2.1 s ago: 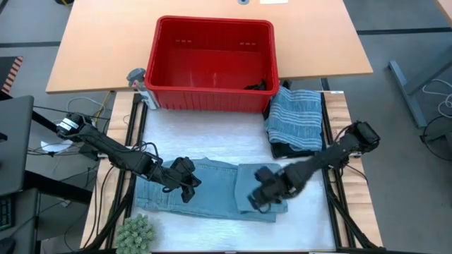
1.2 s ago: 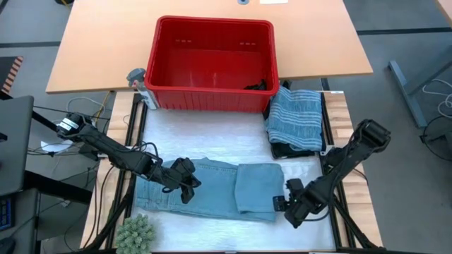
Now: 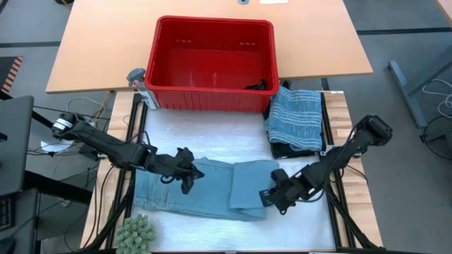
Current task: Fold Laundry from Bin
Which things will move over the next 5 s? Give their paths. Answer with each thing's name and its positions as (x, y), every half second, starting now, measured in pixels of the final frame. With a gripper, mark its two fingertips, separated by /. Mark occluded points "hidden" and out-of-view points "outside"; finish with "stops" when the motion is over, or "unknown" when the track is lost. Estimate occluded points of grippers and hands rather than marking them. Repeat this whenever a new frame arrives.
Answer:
robot's left gripper: (204, 175)/(204, 175) (203, 175)/(203, 175) (196, 164)/(196, 164) (192, 161)/(192, 161) (190, 161)/(190, 161) (190, 161)/(190, 161) (189, 160)/(189, 160) (183, 162)/(183, 162) (187, 183)/(187, 183) (177, 192)/(177, 192) (176, 192)/(176, 192)
robot's right gripper: (270, 200)/(270, 200) (272, 190)/(272, 190) (229, 184)/(230, 184) (198, 196)/(198, 196) (183, 205)/(183, 205) (178, 194)/(179, 194) (177, 196)/(178, 191) (207, 208)/(208, 201) (247, 196)/(254, 189) (272, 206)/(282, 203) (261, 205)/(270, 204)

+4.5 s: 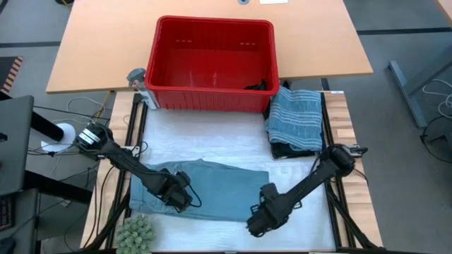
light blue jeans: (201, 191) (205, 190) (209, 189) (213, 188) (220, 186) (222, 185) (230, 186) (237, 185) (238, 185) (239, 187) (240, 188)
robot's left gripper: (177, 192)/(177, 192) (176, 192)/(176, 192) (178, 193)/(178, 193) (193, 191)/(193, 191) (228, 185)/(228, 185) (231, 188)/(231, 188) (237, 190)/(237, 190) (256, 180)/(256, 180) (215, 177)/(215, 177) (191, 184)/(191, 184) (203, 195)/(203, 195)
robot's right gripper: (272, 206)/(282, 203) (261, 205)/(270, 204) (258, 204)/(262, 204) (275, 196)/(276, 196) (284, 189)/(285, 189) (284, 189)/(285, 189) (282, 190)/(283, 189) (281, 182)/(282, 181) (282, 183)/(283, 183) (281, 182)/(282, 182) (276, 185)/(277, 185)

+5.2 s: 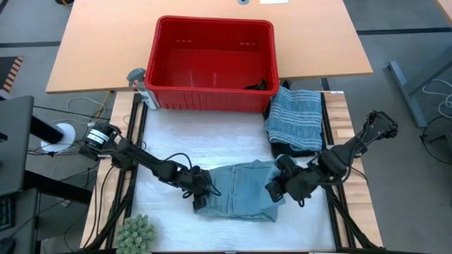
robot's left gripper: (207, 192)/(207, 192) (214, 185)/(214, 185) (218, 179)/(218, 179) (222, 177)/(222, 177) (214, 163)/(214, 163) (213, 163)/(213, 163) (209, 158)/(209, 158) (214, 164)/(214, 164) (241, 184)/(241, 184) (252, 193)/(252, 193) (249, 191)/(249, 191)
robot's right gripper: (266, 186)/(267, 186) (251, 183)/(251, 182) (233, 195)/(234, 194) (230, 194)/(230, 194) (226, 185)/(227, 184) (220, 183)/(220, 182) (215, 177)/(218, 173) (232, 188)/(236, 180) (275, 176)/(281, 166) (274, 177)/(280, 168) (270, 179)/(275, 169)

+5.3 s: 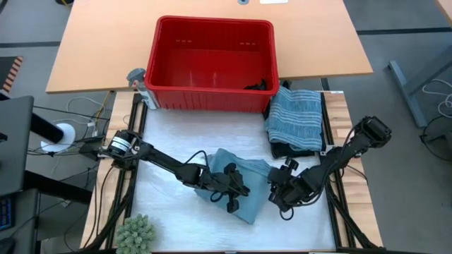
robot's left gripper: (249, 191)/(249, 191) (249, 191)/(249, 191) (246, 198)/(246, 198) (244, 197)/(244, 197) (242, 197)/(242, 197) (241, 196)/(241, 196) (238, 198)/(238, 198) (242, 191)/(242, 191) (228, 176)/(228, 176) (228, 159)/(228, 160) (216, 155)/(216, 155)
robot's right gripper: (268, 181)/(272, 171) (271, 174)/(273, 171) (271, 176)/(271, 176) (271, 171)/(271, 171) (270, 164)/(270, 164) (270, 158)/(270, 157) (272, 157)/(273, 154) (250, 162)/(250, 159) (239, 170)/(239, 170) (239, 169)/(239, 169) (239, 166)/(239, 166)

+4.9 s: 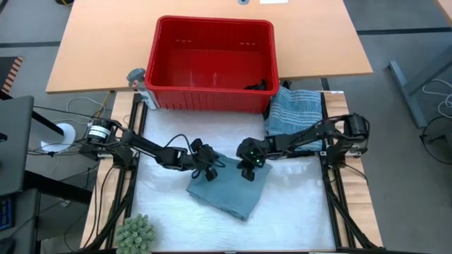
robot's left gripper: (218, 156)/(218, 156) (223, 145)/(223, 145) (226, 165)/(226, 165) (223, 182)/(223, 182) (221, 182)/(221, 182) (221, 177)/(221, 177) (221, 178)/(221, 178) (222, 177)/(222, 177) (220, 162)/(220, 162) (197, 173)/(196, 176) (204, 175)/(204, 178)
robot's right gripper: (239, 167)/(239, 167) (237, 159)/(237, 159) (232, 185)/(232, 185) (227, 214)/(227, 213) (230, 215)/(230, 215) (230, 209)/(230, 209) (244, 202)/(244, 202) (244, 212)/(244, 212) (242, 210)/(243, 207) (251, 163)/(252, 151) (244, 164)/(242, 152)

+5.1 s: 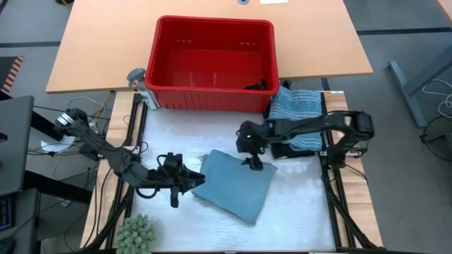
light blue jeans: (234, 186) (234, 186) (230, 190) (232, 178) (233, 174) (230, 184) (222, 158) (215, 164) (212, 167) (209, 175) (212, 174)
robot's left gripper: (205, 176)/(205, 179) (208, 181)/(208, 184) (208, 180)/(208, 184) (208, 181)/(208, 184) (208, 181)/(208, 184) (190, 187)/(191, 188) (198, 190)/(199, 188) (201, 178)/(203, 176) (202, 184)/(205, 181) (202, 189)/(205, 185) (200, 187)/(203, 184)
robot's right gripper: (242, 165)/(239, 153) (245, 175)/(244, 164) (241, 176)/(242, 173) (236, 167)/(236, 165) (242, 152)/(243, 150) (238, 166)/(239, 165) (231, 146)/(232, 145) (227, 152)/(229, 151) (223, 157)/(225, 156) (220, 170)/(222, 169) (227, 167)/(237, 156)

